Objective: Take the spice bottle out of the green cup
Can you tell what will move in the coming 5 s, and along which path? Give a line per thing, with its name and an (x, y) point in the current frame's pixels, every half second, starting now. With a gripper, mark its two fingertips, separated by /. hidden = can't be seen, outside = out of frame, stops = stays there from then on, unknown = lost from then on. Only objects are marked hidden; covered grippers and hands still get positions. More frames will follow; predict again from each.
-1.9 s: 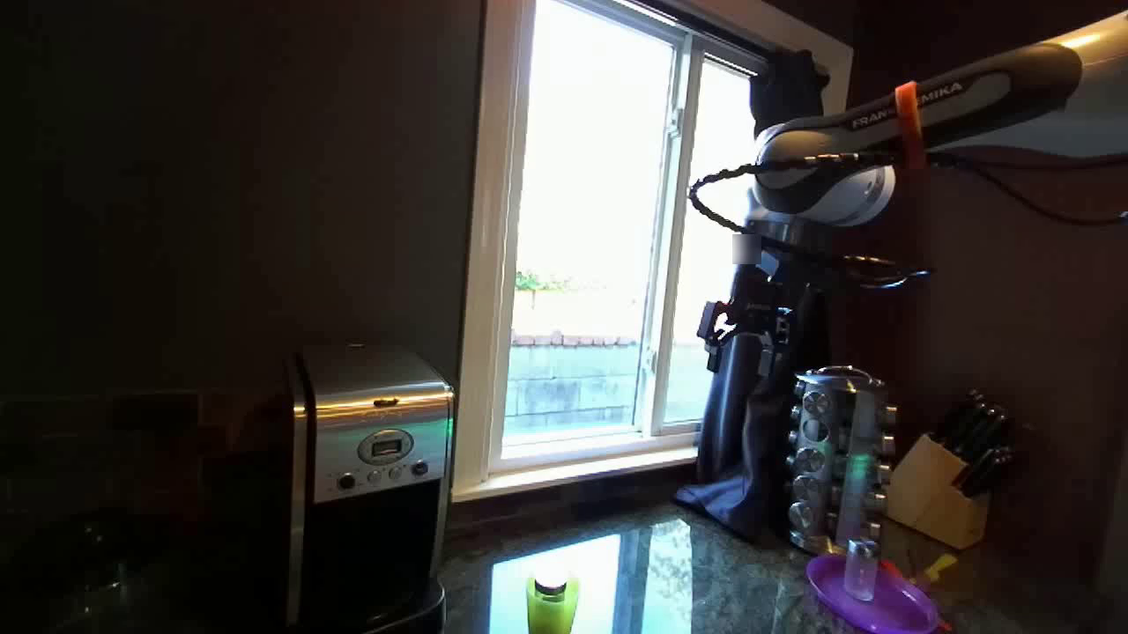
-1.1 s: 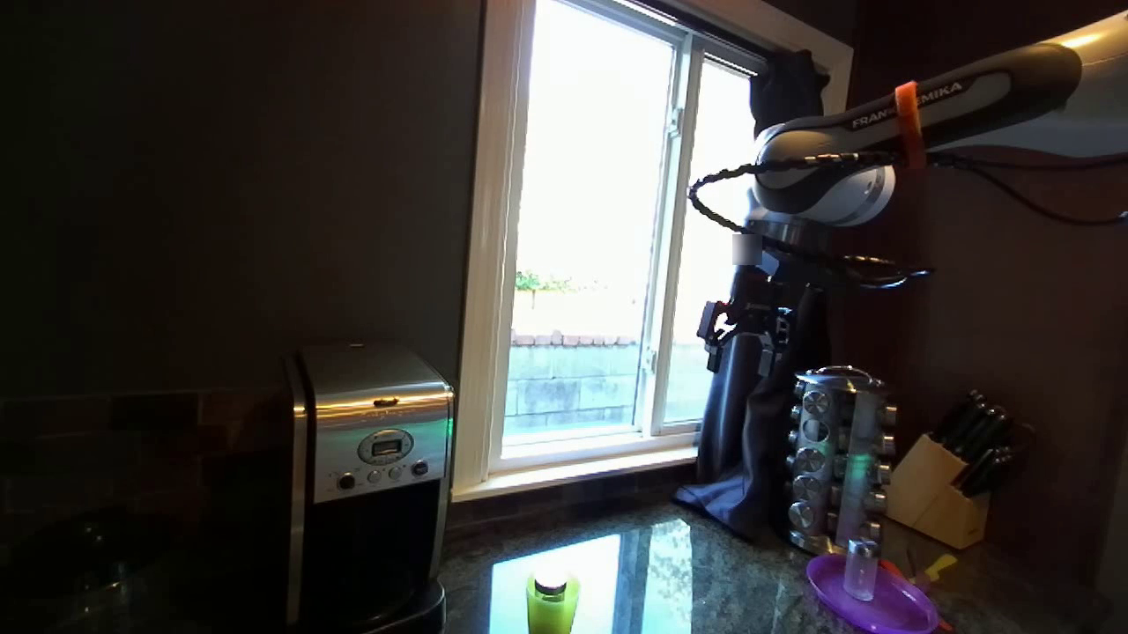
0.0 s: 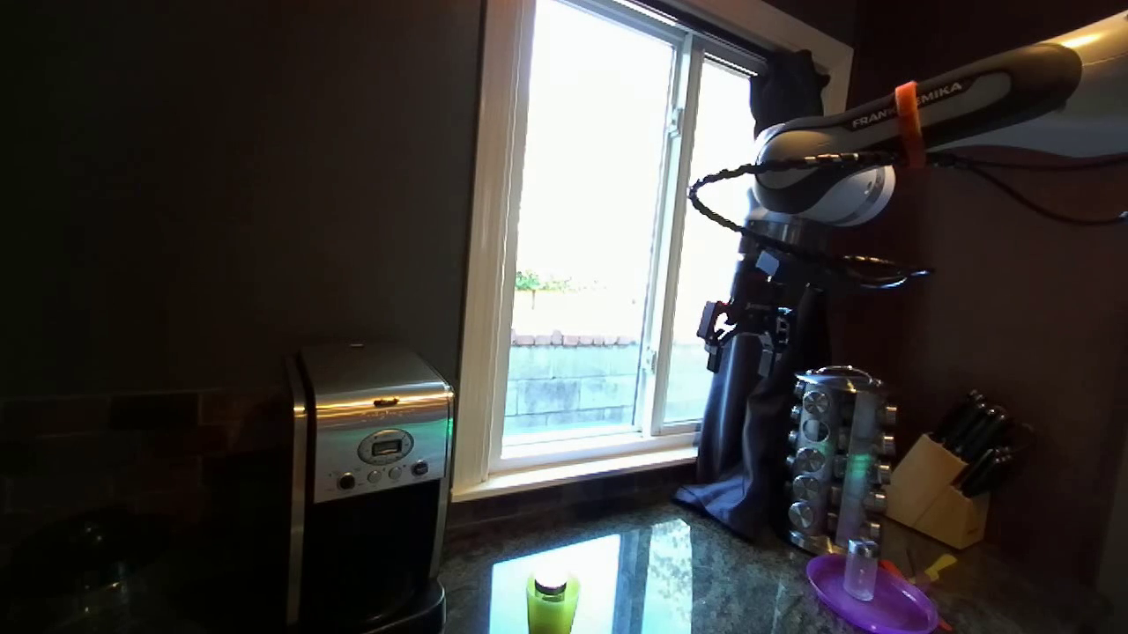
gripper: (765, 375)/(717, 372) (744, 390)/(693, 388) (659, 449)/(605, 449) (616, 501)/(559, 509) (613, 512)/(555, 524) (587, 527)/(531, 537) (582, 560)/(540, 569) (578, 577)/(546, 585) (584, 571)/(542, 583) (571, 563)/(530, 573) (573, 570)/(532, 581)

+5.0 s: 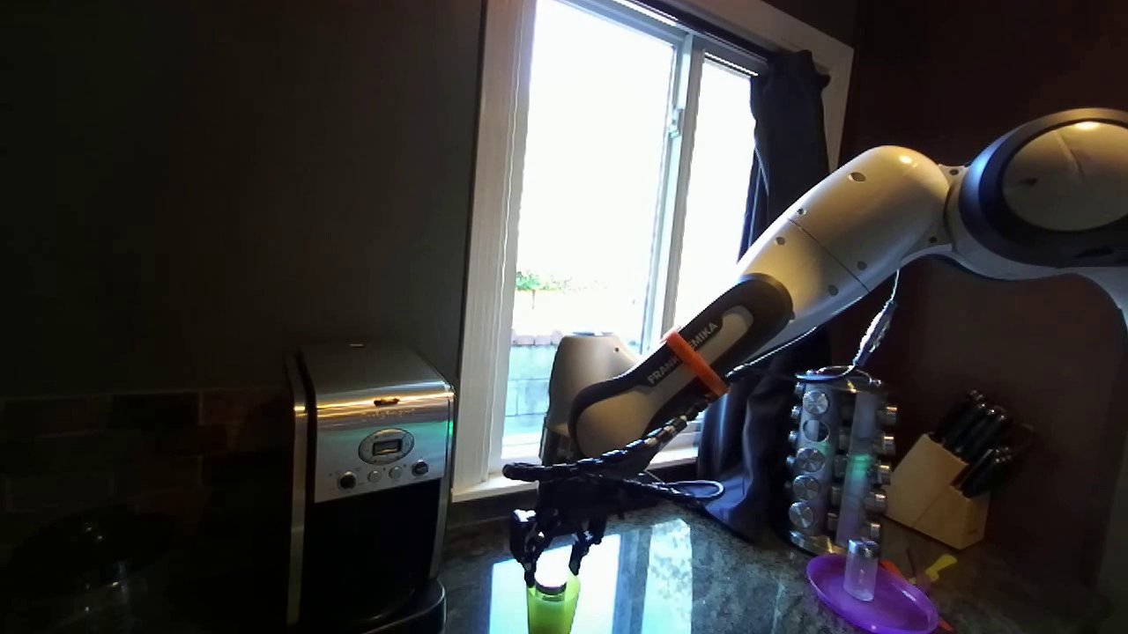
gripper: (573, 570)/(532, 581) (569, 569)/(530, 580) (563, 571)/(524, 583) (560, 577)/(520, 592) (558, 576)/(522, 589) (564, 574)/(526, 588) (562, 573)/(528, 585) (560, 572)/(525, 584) (556, 573)/(518, 586) (555, 580)/(516, 595) (549, 584)/(517, 596)

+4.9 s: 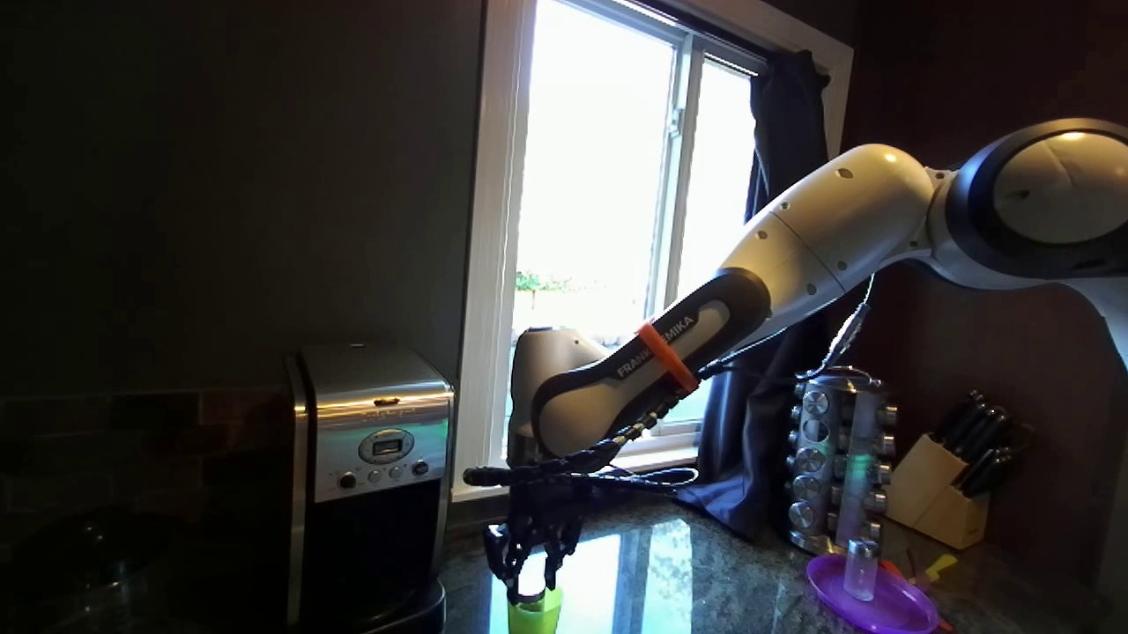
glass spice bottle with silver cap: (534, 613) (537, 611) (540, 607) (541, 602) (542, 565) (559, 511) (613, 495) (666, 504) (698, 519) (730, 534) (753, 560)
gripper: (550, 584)/(517, 597) (553, 581)/(519, 594) (555, 579)/(525, 591) (554, 579)/(525, 590) (559, 537)/(528, 549) (566, 483)/(535, 489) (628, 470)/(598, 471) (689, 483)/(662, 480) (702, 488)/(675, 485) (749, 512)/(722, 508) (777, 542)/(751, 540)

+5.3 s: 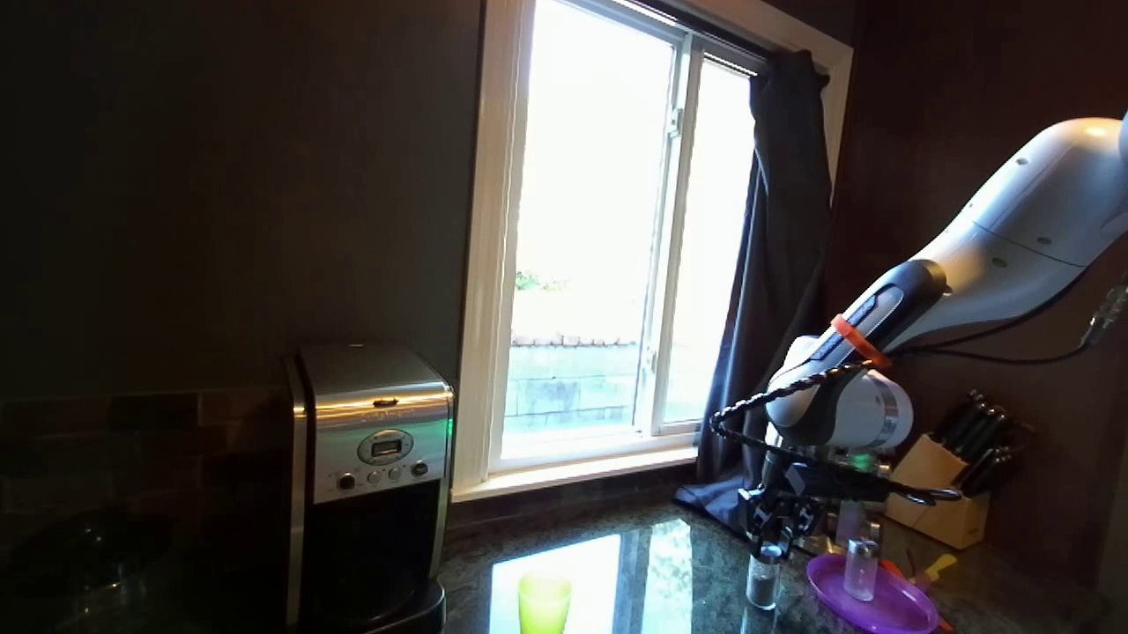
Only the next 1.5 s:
gripper: (782, 555)/(756, 554) (780, 553)/(749, 554) (767, 496)/(725, 496) (775, 452)/(732, 453)

